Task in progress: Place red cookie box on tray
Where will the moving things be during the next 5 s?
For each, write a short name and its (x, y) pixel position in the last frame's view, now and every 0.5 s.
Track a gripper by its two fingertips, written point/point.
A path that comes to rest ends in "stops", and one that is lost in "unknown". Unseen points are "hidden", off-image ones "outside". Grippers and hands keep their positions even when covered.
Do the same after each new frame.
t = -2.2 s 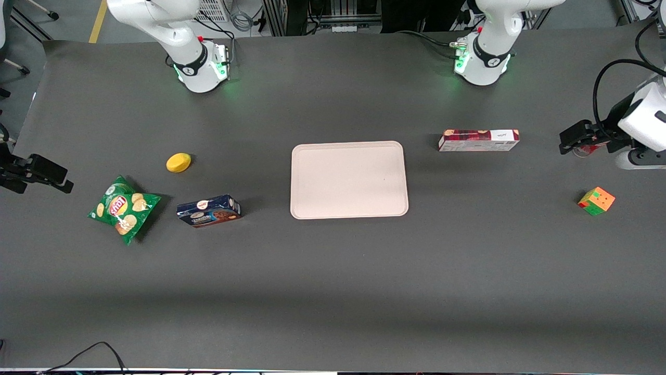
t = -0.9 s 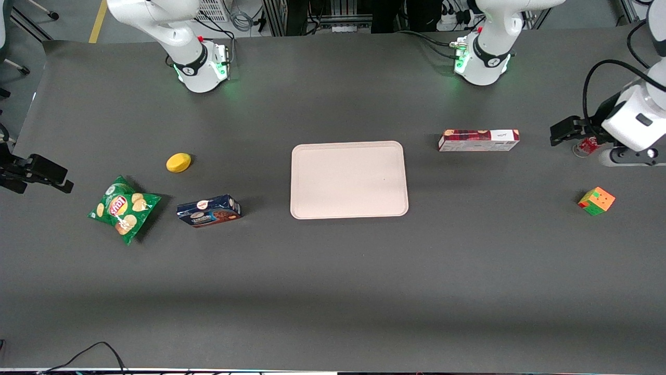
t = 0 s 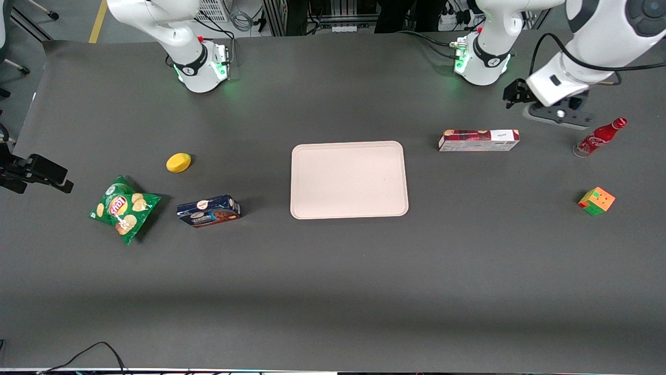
gripper: (510, 106)/(547, 113) (512, 107)/(537, 132) (511, 97)/(527, 124) (504, 98)/(518, 123) (493, 112)/(504, 136) (483, 124)/(491, 148) (476, 130)/(479, 154) (480, 124)/(484, 148) (478, 124)/(482, 148) (476, 134)/(478, 147) (478, 144)/(479, 150)

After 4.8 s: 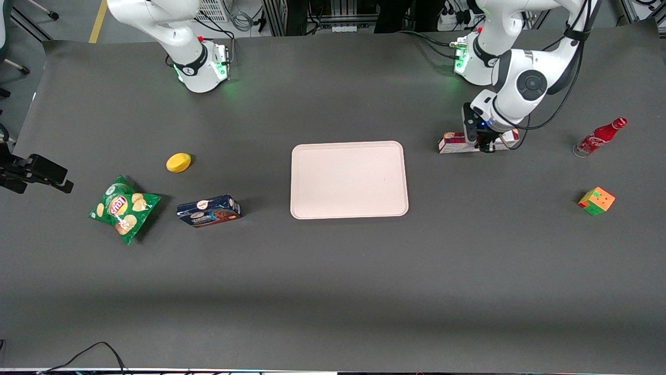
red cookie box: (479, 142) (487, 151) (515, 151) (515, 145) (476, 143) (438, 147) (400, 151) (391, 158) (389, 166) (387, 173) (387, 173)
gripper: (476, 140)/(477, 146) (485, 150)/(486, 156) (517, 148)/(519, 155) (525, 144)/(529, 152) (465, 130)/(472, 135) (420, 129)/(428, 130) (389, 146)/(396, 147) (388, 163)/(395, 163) (383, 166)/(390, 166) (384, 173)/(390, 173) (378, 174)/(397, 173)

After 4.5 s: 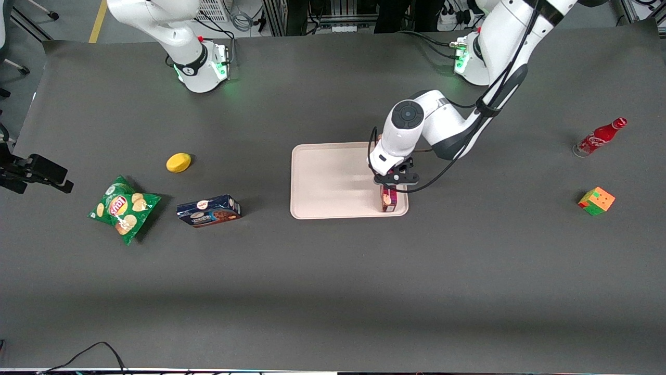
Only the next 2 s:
gripper: (384, 173)/(390, 173) (378, 174)/(397, 173) (388, 183)/(417, 180) (434, 168)/(471, 169) (544, 139)/(592, 138)

